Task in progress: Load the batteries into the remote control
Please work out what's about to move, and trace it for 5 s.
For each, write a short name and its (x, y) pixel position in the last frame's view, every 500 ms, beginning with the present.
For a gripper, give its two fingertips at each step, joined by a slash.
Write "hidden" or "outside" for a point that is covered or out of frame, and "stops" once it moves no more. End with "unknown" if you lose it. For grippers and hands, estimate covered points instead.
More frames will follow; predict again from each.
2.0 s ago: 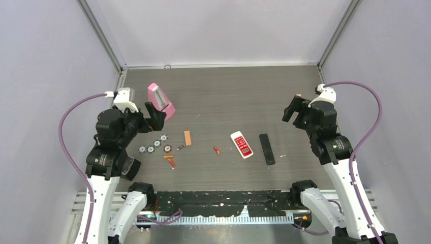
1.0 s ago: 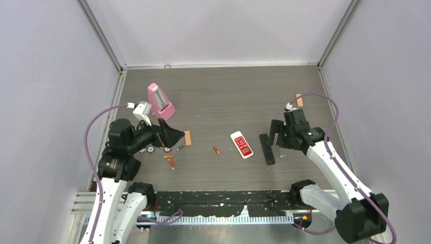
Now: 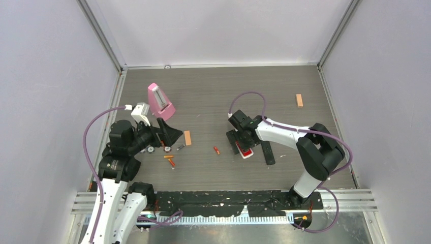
white and red remote control: (242, 145) (240, 144) (219, 126) (210, 133) (211, 133) (207, 127) (207, 123) (208, 122) (207, 123) (213, 123) (221, 120)
white battery cover: hidden hidden hidden hidden hidden (216, 117) (219, 118) (221, 119) (220, 121) (225, 121) (234, 118)
robot's left gripper: (166, 130)/(182, 131) (166, 131)/(182, 132) (184, 138)/(195, 141) (197, 138)/(208, 144) (204, 140)/(207, 141) (201, 138)/(203, 140) (197, 126)/(198, 129) (198, 126)/(198, 128) (198, 127)/(198, 129) (190, 120)/(200, 139) (181, 123)/(198, 136)
robot's right gripper: (237, 152)/(252, 146) (238, 151)/(248, 147) (214, 131)/(223, 134) (203, 135)/(211, 142) (205, 135)/(212, 143) (204, 130)/(216, 141) (221, 120)/(232, 133) (214, 122)/(222, 133) (210, 123)/(211, 126) (215, 122)/(216, 125) (224, 119)/(226, 121)

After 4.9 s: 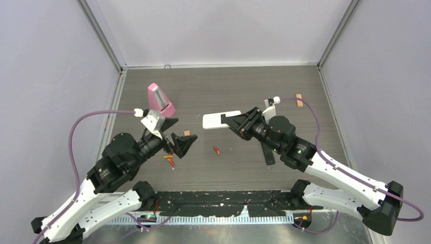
white and red remote control: (222, 120) (219, 121) (216, 120) (211, 123) (205, 123) (207, 131) (207, 132) (205, 134) (204, 136) (199, 128) (197, 126)
white battery cover: (234, 118) (232, 118) (229, 118) (225, 121) (219, 122) (221, 134) (221, 135) (219, 136) (217, 137) (212, 128) (211, 125)
robot's left gripper: (180, 120)/(198, 135) (197, 133)/(209, 136) (209, 127)/(212, 125) (210, 127)/(210, 126) (202, 125)/(203, 124) (206, 134)/(206, 133) (205, 134)/(206, 133) (203, 137)/(203, 136) (201, 137)/(200, 136) (196, 129)/(196, 127) (195, 128)/(196, 126)
robot's right gripper: (224, 119)/(225, 122) (221, 121)/(222, 122) (218, 120)/(218, 121) (215, 124)/(215, 125) (224, 123)/(226, 127) (215, 126)/(217, 126) (214, 131)/(216, 130) (214, 134)/(214, 134) (213, 133)/(213, 134) (217, 130)/(219, 130) (214, 128)/(218, 128)

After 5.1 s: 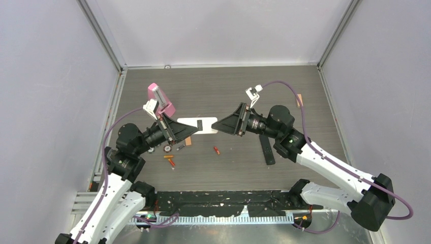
white and red remote control: (197, 126) (197, 128) (199, 130) (200, 130) (201, 128) (199, 125) (198, 119) (197, 118) (194, 120) (188, 127) (188, 132)
white battery cover: (211, 125) (211, 128) (213, 130) (213, 130) (216, 129) (217, 126) (217, 119) (218, 119) (221, 120) (228, 127) (232, 141)
robot's left gripper: (196, 129)/(196, 127) (197, 131)/(197, 130) (196, 132)/(196, 131) (197, 132)/(197, 131) (198, 130)/(198, 128) (197, 127)/(197, 126) (196, 121)/(196, 119) (197, 120)/(199, 119) (192, 122)/(195, 121) (187, 130)/(189, 130) (186, 135)/(188, 135)
robot's right gripper: (212, 125)/(216, 126) (206, 127)/(207, 128) (208, 128)/(209, 128) (210, 129)/(211, 129) (213, 128)/(214, 128) (214, 125)/(215, 125) (213, 119)/(216, 121) (214, 122)/(216, 123) (213, 121)/(214, 121) (225, 133)/(226, 134) (230, 140)/(241, 142)

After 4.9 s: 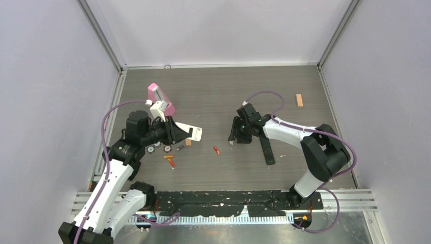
white and red remote control: (187, 131) (190, 135) (195, 142) (197, 147) (196, 145) (194, 134) (191, 126) (182, 124) (173, 132) (174, 136) (178, 138)
robot's left gripper: (186, 134)/(188, 134) (188, 137)/(190, 138) (193, 144)/(194, 146) (194, 148)/(195, 151) (195, 140)/(196, 146) (194, 121)/(196, 124) (195, 122)/(196, 122) (182, 120)/(184, 120) (171, 131)/(174, 130) (175, 134)/(179, 133) (178, 136)/(181, 135)
robot's right gripper: (229, 140)/(238, 142) (227, 134)/(239, 135) (206, 149)/(213, 141) (203, 152)/(205, 146) (200, 149)/(201, 147) (196, 134)/(196, 134) (195, 131)/(195, 132) (211, 131)/(218, 130) (214, 150)/(219, 147) (213, 150)/(218, 147) (217, 148)/(218, 147)

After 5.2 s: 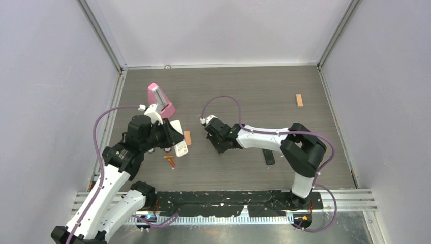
white and red remote control: (178, 138) (190, 138) (200, 141) (201, 143) stops
small red battery: hidden (210, 140) (204, 152) (201, 154) stops
robot's left gripper: (180, 136)/(183, 136) (195, 137)/(197, 136) (204, 140)/(206, 140) (207, 145)/(209, 145) (209, 145)/(210, 145) stops
robot's right gripper: (218, 149)/(219, 148) (210, 141)/(211, 140) (204, 153)/(204, 151) (198, 156)/(199, 155) (195, 157)/(196, 156) (195, 159)/(196, 157) (195, 160)/(196, 157) (196, 160)/(196, 157) (196, 159)/(197, 157) (198, 161)/(199, 157) (198, 164)/(201, 154)

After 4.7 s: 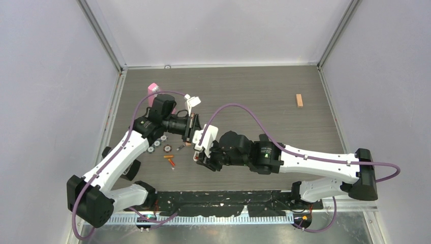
robot's right gripper: (198, 162)/(199, 156) (198, 165)/(202, 153) (201, 166)/(210, 146) (204, 158)/(221, 150) (200, 158)/(215, 159) (198, 153)/(211, 155) (197, 156)/(208, 157) (199, 158)/(207, 160) (199, 158)/(205, 160) (199, 156)/(202, 158) (202, 153)/(207, 155)

